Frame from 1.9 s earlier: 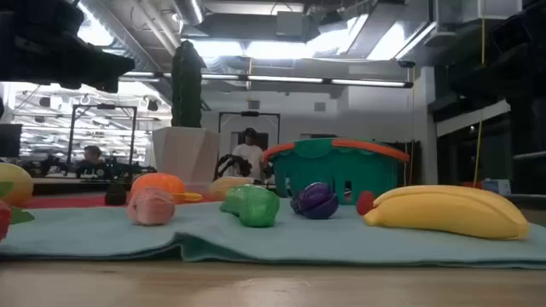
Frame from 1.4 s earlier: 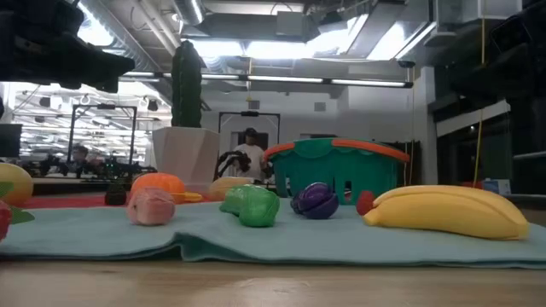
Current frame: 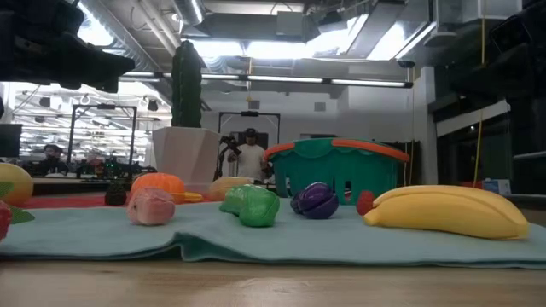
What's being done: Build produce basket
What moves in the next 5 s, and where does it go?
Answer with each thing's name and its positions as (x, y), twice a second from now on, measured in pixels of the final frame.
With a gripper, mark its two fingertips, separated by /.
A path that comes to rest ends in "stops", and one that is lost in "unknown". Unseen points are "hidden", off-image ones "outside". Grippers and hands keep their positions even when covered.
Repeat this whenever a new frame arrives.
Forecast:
robot's left gripper: (132, 66)/(132, 66) (132, 66)/(132, 66) (132, 66)/(132, 66) (132, 65)/(132, 65) (134, 59)/(134, 59) (135, 65)/(135, 65) (142, 37)/(142, 37) (173, 40)/(173, 40) (180, 63)/(180, 63) stops
robot's right gripper: (458, 83)/(451, 86) (458, 83)/(451, 86) (457, 80)/(450, 84) (455, 68)/(449, 74) (455, 69)/(448, 73) (457, 80)/(450, 85) (450, 43)/(444, 48) (437, 34)/(431, 38) (437, 55)/(432, 59) (433, 57)/(424, 65) (437, 52)/(411, 78)

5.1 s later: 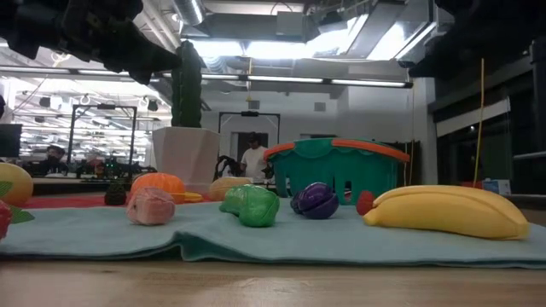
robot's left gripper: (181, 64)/(181, 64) (180, 66)/(180, 66) (179, 69)/(179, 69) (174, 67)/(174, 67) (167, 60)/(167, 60) (166, 59)/(166, 59) (166, 60)/(166, 60) (166, 60)/(166, 60) (166, 60)/(166, 60) (165, 65)/(165, 65) (164, 65)/(164, 65)
robot's right gripper: (439, 44)/(410, 72) (450, 31)/(416, 64) (496, 39)/(444, 78) outside/(528, 81) outside outside outside outside outside outside outside

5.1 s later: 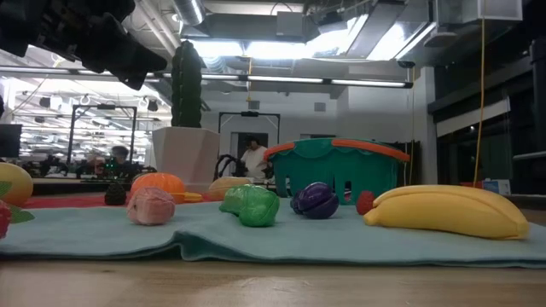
green toy pear: hidden hidden hidden hidden hidden hidden (492, 32) (464, 59) (436, 66) (408, 74) (386, 80)
robot's left gripper: (164, 65)/(164, 65) (164, 65)/(164, 65) (164, 65)/(164, 65) (164, 65)/(164, 65) (164, 65)/(164, 65) (164, 66)/(164, 66) (163, 70)/(163, 70) (163, 70)/(163, 70) (169, 75)/(169, 75) stops
robot's right gripper: outside outside outside outside outside outside (497, 56)/(475, 76) (458, 26)/(433, 53) (405, 51)/(407, 62) (379, 76)/(386, 82) (369, 83)/(379, 89)

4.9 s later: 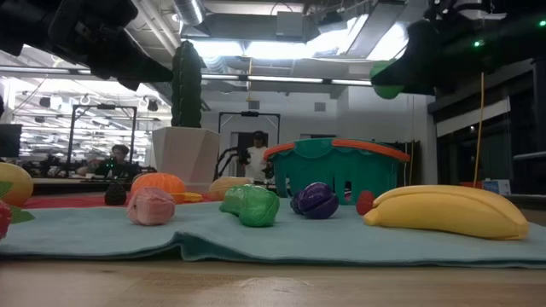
green toy pear: (389, 78) (369, 87) (370, 92) (368, 113) (365, 135) hidden (352, 190) stops
robot's right gripper: (371, 82)/(381, 88) (353, 90)/(364, 93) (362, 99)/(367, 103) (362, 119)/(366, 120) (357, 155)/(361, 153) (357, 170)/(360, 167) (355, 168)/(360, 165) (351, 130)/(355, 130) (376, 107)/(379, 109) (387, 127)/(390, 131) (397, 122)/(394, 131)

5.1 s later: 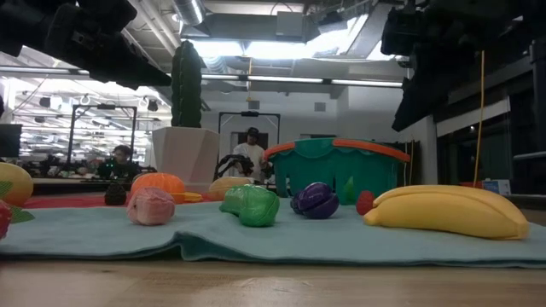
robot's left gripper: (170, 82)/(170, 82) (169, 82)/(169, 82) (169, 83)/(169, 83) (163, 81)/(163, 81) (157, 78)/(157, 78) (156, 81)/(156, 81) (154, 85)/(154, 85) stops
robot's right gripper: (397, 120)/(394, 130) (412, 86)/(404, 98) (436, 58)/(431, 65) (424, 49)/(419, 57) (422, 73)/(413, 87) (426, 102)/(416, 120) (432, 166)/(426, 171) (430, 213)/(424, 207) (429, 219)/(424, 212) (429, 226)/(424, 217) (424, 223)/(421, 217)

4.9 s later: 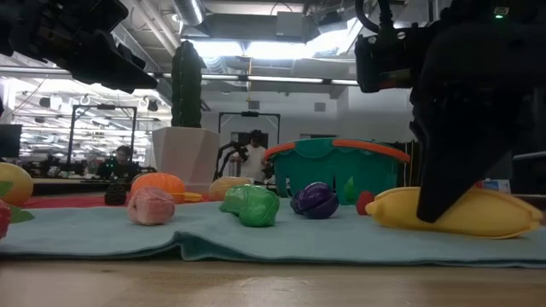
yellow toy banana bunch: (454, 212) (455, 212) (449, 132) (435, 114) (427, 93) (437, 68) (413, 72) (398, 86) (379, 94) (365, 105) (360, 113)
robot's left gripper: (154, 85)/(154, 85) (154, 85)/(154, 85) (153, 88)/(153, 88) (153, 88)/(153, 88) (155, 84)/(155, 84) (160, 79)/(160, 79) (162, 80)/(162, 80) (161, 83)/(161, 83) (160, 92)/(160, 92) (159, 93)/(159, 93) (157, 97)/(157, 97)
robot's right gripper: (424, 223)/(421, 217) (424, 221)/(422, 216) (421, 134)/(418, 138) (415, 121)/(415, 127) (412, 80)/(405, 93) (440, 54)/(426, 66) (405, 70)/(407, 76) (391, 82)/(396, 86) (370, 90)/(374, 94) (357, 99)/(359, 100) (352, 122)/(354, 122)

